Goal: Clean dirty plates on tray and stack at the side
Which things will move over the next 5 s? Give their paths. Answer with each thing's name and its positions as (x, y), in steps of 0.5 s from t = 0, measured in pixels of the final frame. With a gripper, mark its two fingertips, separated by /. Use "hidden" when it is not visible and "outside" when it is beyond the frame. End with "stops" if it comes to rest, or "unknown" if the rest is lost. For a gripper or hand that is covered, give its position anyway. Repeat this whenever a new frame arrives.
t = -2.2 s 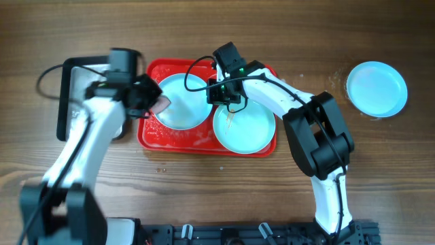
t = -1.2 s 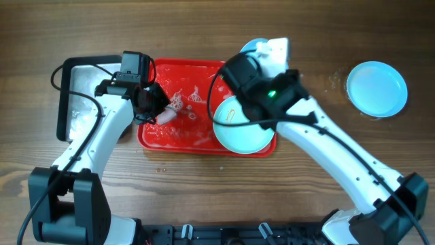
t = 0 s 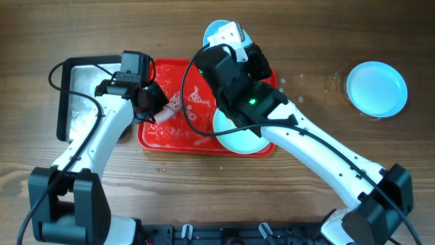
light blue plate: (230, 50) (231, 31) (236, 41) (237, 57) (288, 66) (368, 60) (373, 70) (379, 80) stops
pink sponge: (162, 114) (162, 114) (161, 114) (162, 114) (162, 114) (162, 114) (162, 114) (162, 114) (162, 114) (162, 114) (181, 106)
robot's right gripper: (253, 44)/(253, 44) (246, 11)/(247, 10) (242, 15)/(242, 15) (242, 48)/(242, 48) (305, 61)/(305, 61) (432, 85)/(433, 85) (392, 99)/(397, 106) (360, 73)/(368, 81) (275, 97)/(286, 100) (264, 139)/(274, 142) (255, 130)/(261, 131)

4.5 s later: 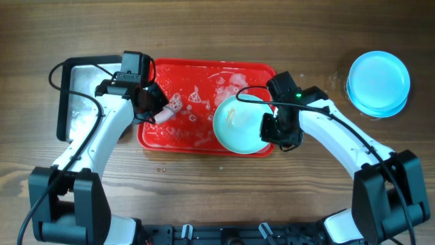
pale green plate: (244, 124) (238, 121) (232, 118) (228, 120) (225, 114) (226, 108) (226, 111) (226, 118) (226, 121) (226, 123) (229, 116)
pink sponge: (162, 114) (181, 106) (199, 98) (212, 115) (212, 116) (211, 107) (213, 109) (215, 115) (214, 118) (207, 126) (212, 122)
robot's left gripper: (157, 106)/(157, 106) (157, 107)/(157, 107) (166, 99)/(166, 99) (225, 109)/(225, 109) (206, 103)/(206, 103) (220, 127)/(220, 127) (218, 93)/(218, 93) (210, 131)/(210, 131) (222, 92)/(222, 92) (205, 128)/(205, 128) (214, 106)/(214, 106)
robot's right gripper: (264, 139)/(274, 142) (255, 130)/(261, 131) (259, 112)/(259, 112) (257, 111)/(257, 111) (253, 112)/(253, 112) (258, 111)/(259, 111) (257, 110)/(258, 110) (255, 112)/(256, 112) (256, 112)/(256, 112) (253, 113)/(253, 113) (261, 110)/(261, 110)

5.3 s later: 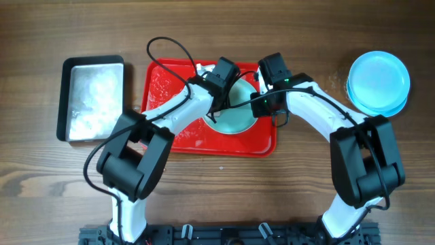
pale green plate: (230, 105) (227, 112) (227, 110) (226, 109) (226, 111) (225, 123) (225, 121) (233, 106) (249, 70) (263, 62) (265, 60)
pink sponge: (216, 109) (211, 102) (212, 107) (213, 112) (207, 112) (184, 99) (184, 105) stops
robot's left gripper: (213, 102)/(213, 102) (205, 92)/(205, 92) (213, 125)/(213, 125) (214, 136)/(214, 136) (206, 107)/(206, 107) (174, 87)/(174, 87) (173, 98)/(173, 98) (174, 101)/(174, 101) (178, 96)/(178, 96) stops
robot's right gripper: (260, 109)/(260, 109) (257, 111)/(257, 111) (256, 112)/(256, 112) (255, 114)/(256, 114) (255, 113)/(255, 113) (252, 119)/(256, 118) (245, 123)/(255, 124) (268, 96)/(268, 96) (275, 67)/(276, 67) (287, 63)/(287, 63) (287, 63)/(287, 63)

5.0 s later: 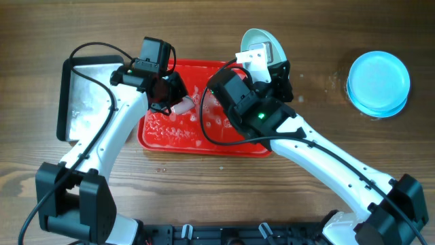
pale green plate: (265, 60) (254, 58) (247, 61) (251, 52) (255, 43) (264, 41) (254, 50) (248, 55) (244, 66) (251, 83) (269, 86)
pink sponge: (181, 104) (180, 105) (104, 92) (101, 93) (97, 95) stops
robot's left gripper: (179, 96)/(179, 96) (177, 96)/(177, 96) (96, 83)/(105, 78) (91, 88)/(122, 72) (119, 80)/(149, 67) stops
robot's right gripper: (287, 63)/(287, 63) (277, 59)/(277, 59) (272, 62)/(272, 62) (265, 53)/(266, 52) (270, 53)/(270, 53) (280, 36)/(281, 36) (270, 40)/(270, 40) (269, 45)/(269, 45) (256, 57)/(256, 57) (280, 68)/(280, 67) (302, 75)/(302, 75)

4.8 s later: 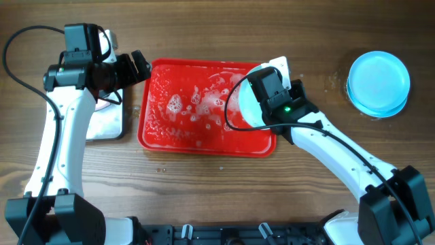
pale green plate: (264, 96) (275, 71) (332, 75) (380, 78) (381, 84) (377, 89) stops
robot's left gripper: (119, 80)/(149, 67) (119, 80)/(149, 67) (119, 80)/(149, 67) (119, 80)/(149, 67) (119, 80)/(149, 67) (119, 80)/(149, 67) (119, 80)/(150, 67) (119, 80)/(150, 67) (119, 80)/(150, 67) (119, 80)/(150, 67) (97, 111)/(133, 105)
robot's right gripper: (291, 86)/(291, 86) (306, 66)/(306, 65) (394, 80)/(394, 80) (408, 92)/(408, 92) (411, 87)/(423, 99) (371, 81)/(383, 91) (368, 118)/(417, 126) (316, 123)/(355, 121) stops

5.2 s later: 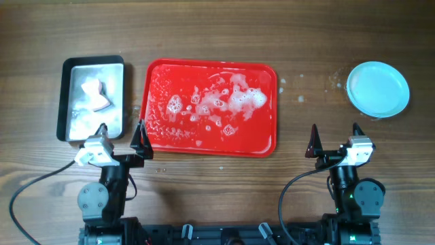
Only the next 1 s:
robot's left gripper: (105, 124)/(139, 121) (111, 131)/(144, 129) (111, 131)/(144, 129)

